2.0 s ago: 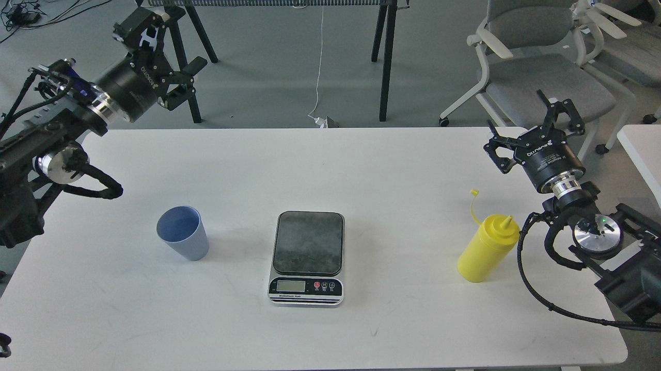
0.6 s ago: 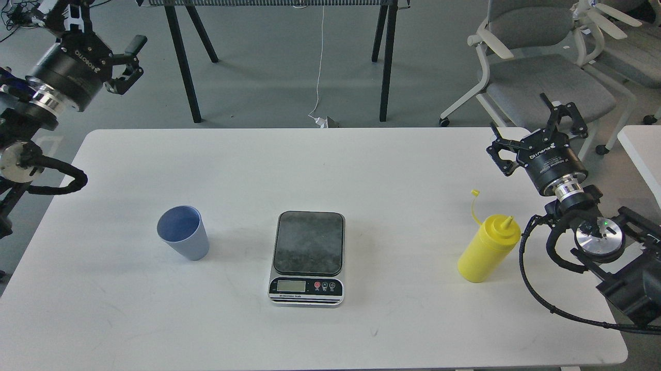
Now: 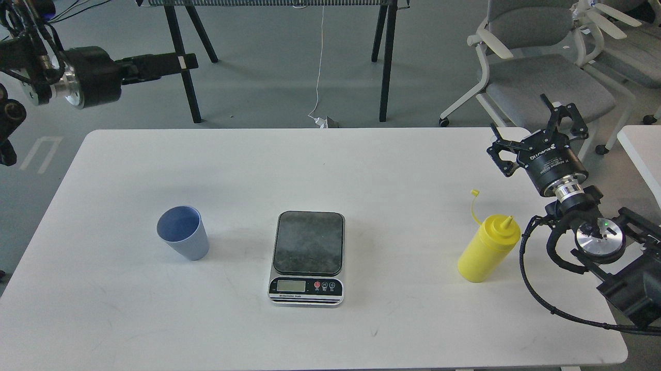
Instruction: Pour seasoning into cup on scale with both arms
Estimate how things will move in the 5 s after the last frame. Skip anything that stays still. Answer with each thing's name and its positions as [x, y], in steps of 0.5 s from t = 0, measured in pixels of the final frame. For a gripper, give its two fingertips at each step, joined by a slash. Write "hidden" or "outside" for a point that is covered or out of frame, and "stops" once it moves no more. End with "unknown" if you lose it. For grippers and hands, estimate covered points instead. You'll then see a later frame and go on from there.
blue plastic cup: [183, 233] [183, 233] [183, 233] [183, 233] [183, 233] [183, 233] [183, 233] [186, 223] [191, 207] [274, 159] [317, 197]
robot's left gripper: [198, 66]/[168, 67] [191, 168]/[164, 137] [188, 205]/[165, 174] [188, 216]/[166, 185] [184, 226]/[163, 196] [184, 226]/[167, 202] [181, 227]/[169, 211] [175, 219]/[174, 218] [178, 208]/[178, 207] [262, 146]/[261, 144] [313, 185]/[312, 183]
robot's right gripper: [541, 98]/[495, 123] [544, 100]/[498, 126] [542, 101]/[496, 127] [544, 106]/[499, 131] [544, 107]/[498, 133] [544, 111]/[499, 136] stops

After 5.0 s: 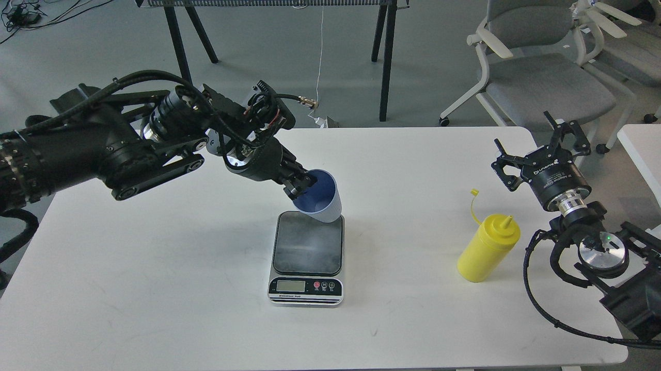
blue plastic cup: [317, 196] [305, 220] [304, 224] [311, 220] stops
robot's left gripper: [313, 184]/[312, 182] [301, 208]/[300, 206] [301, 212]/[299, 208] [303, 215]/[298, 205] [314, 195]/[298, 173] [321, 109]/[295, 102] [216, 19]/[200, 46] [168, 38]/[165, 73] [171, 52]/[168, 87] [173, 64]/[169, 98] [173, 68]/[168, 102]
robot's right gripper: [544, 115]/[499, 139] [544, 114]/[499, 138] [546, 115]/[501, 139] [547, 116]/[501, 140] [546, 117]/[500, 141] [555, 110]/[509, 135] [609, 66]/[555, 102] [618, 64]/[562, 101] [653, 172]/[601, 202] [615, 233]/[573, 264] [556, 245]/[521, 279]

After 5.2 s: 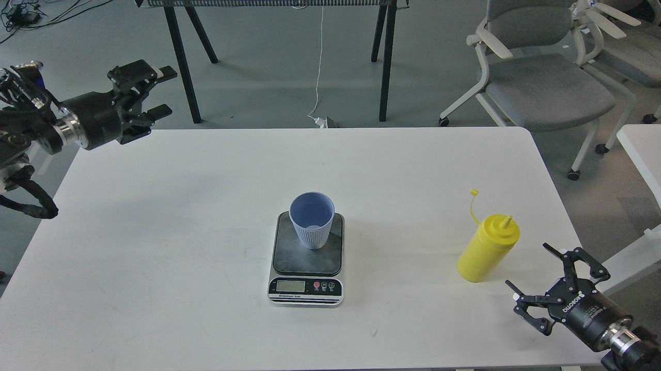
yellow squeeze bottle: [487, 247] [487, 247] [487, 247] [487, 247] [487, 247] [489, 245] [487, 242] [487, 240] [486, 239] [482, 237] [476, 233]
robot's left gripper: [174, 74]/[169, 107] [171, 78]/[166, 112] [171, 83]/[166, 117] [171, 91]/[165, 124] [171, 93]/[165, 126] [171, 100]/[166, 133] [171, 101]/[165, 134] [173, 104]/[168, 136] [174, 108]/[168, 140] [174, 114]/[167, 147] [174, 117]/[167, 149]
robot's right gripper: [542, 247]/[508, 280] [529, 243]/[493, 276] [525, 241]/[489, 273] [510, 243]/[475, 274] [514, 237]/[477, 267] [517, 237]/[481, 266] [513, 233]/[476, 262] [507, 232]/[471, 260] [503, 230]/[466, 257] [497, 229]/[460, 256] [487, 228]/[461, 246]

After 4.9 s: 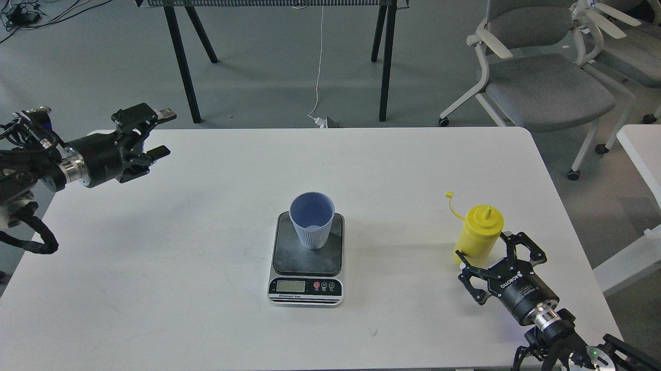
yellow squeeze bottle: [478, 234] [470, 230] [471, 224] [475, 181] [436, 122] [391, 95] [376, 86] [340, 114] [323, 117] [319, 116] [350, 69]
robot's right gripper: [488, 228]/[459, 248] [475, 231]/[460, 241] [477, 226]/[462, 236] [486, 190]/[471, 201] [448, 99]/[434, 115] [382, 85]/[379, 103] [374, 74]/[377, 88] [338, 101]/[344, 112] [318, 109]/[327, 119] [309, 114]/[320, 121] [306, 112]/[317, 118]

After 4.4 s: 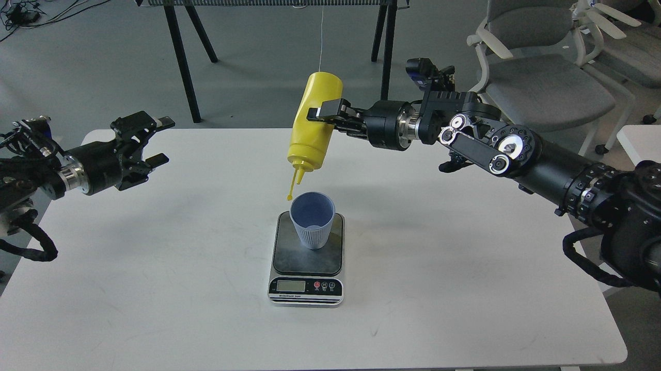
yellow squeeze bottle: [315, 122] [346, 74] [378, 27] [454, 15] [475, 87] [476, 151] [462, 185] [449, 198] [443, 205] [444, 209] [445, 212]
robot's left gripper: [172, 123]/[166, 156] [173, 123]/[167, 156] [170, 123]/[164, 155] [169, 127]/[163, 160] [169, 132]/[162, 164] [173, 134]/[166, 166] stops
robot's right gripper: [310, 115]/[321, 122] [307, 115]/[319, 121] [327, 33]/[333, 48] [476, 6]/[461, 24] [476, 99]/[456, 107] [482, 158]/[462, 162] [469, 190]/[449, 194] [460, 200]/[437, 205] [457, 205]/[424, 213] [462, 211]/[421, 221] [467, 215]/[424, 224]

